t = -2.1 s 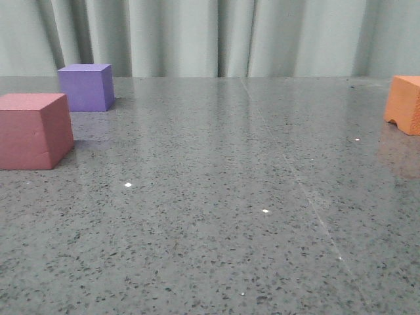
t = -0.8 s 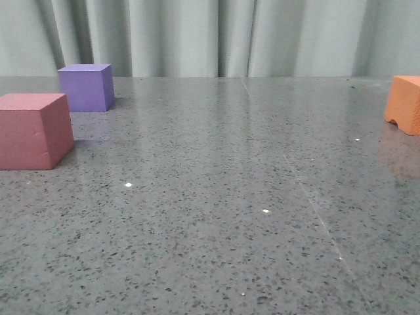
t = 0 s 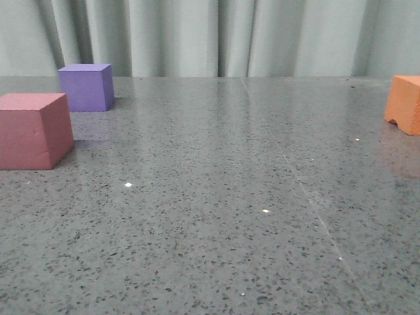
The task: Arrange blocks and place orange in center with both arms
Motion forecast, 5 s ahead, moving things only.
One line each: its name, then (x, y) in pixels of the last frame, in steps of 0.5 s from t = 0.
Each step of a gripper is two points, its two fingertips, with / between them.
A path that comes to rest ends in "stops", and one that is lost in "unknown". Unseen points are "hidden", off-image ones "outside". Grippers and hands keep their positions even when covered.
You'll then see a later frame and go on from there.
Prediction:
orange block: (417, 105) (417, 105) (417, 105) (417, 105) (417, 105) (418, 105) (419, 104) (357, 20) (257, 27) (214, 63) (204, 88)
right gripper: outside outside outside (405, 50)/(419, 56) (399, 81)/(419, 87) (391, 105)/(419, 111) (396, 108)/(419, 112) (318, 17)/(385, 24) (223, 24)/(284, 31) (185, 68)/(240, 65) (178, 93)/(232, 92)

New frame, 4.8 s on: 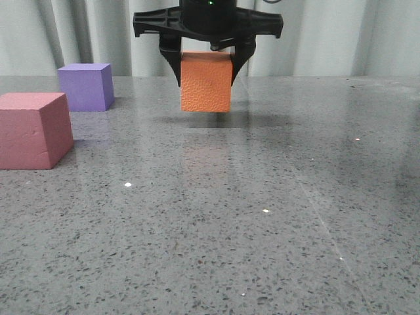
orange block: (206, 81) (202, 97) (200, 103) stops
right gripper: (180, 87)/(232, 86) (175, 103)/(232, 102) (173, 102)/(237, 100) outside outside outside outside outside outside outside outside

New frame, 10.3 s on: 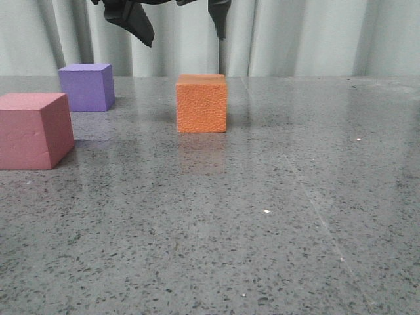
orange block: (200, 103) (199, 103) (197, 103) (192, 91) (169, 33) (74, 11) (70, 53) (65, 96) (68, 103) stops
left gripper: (150, 47)/(222, 40) (157, 67)/(223, 63) (163, 88)/(224, 85) (164, 92)/(220, 91) (142, 28)/(199, 33) (46, 5)/(104, 11) (42, 48)/(99, 53) (38, 91)/(94, 96) (41, 98)/(96, 104) (33, 67)/(100, 69) (28, 42)/(103, 41)

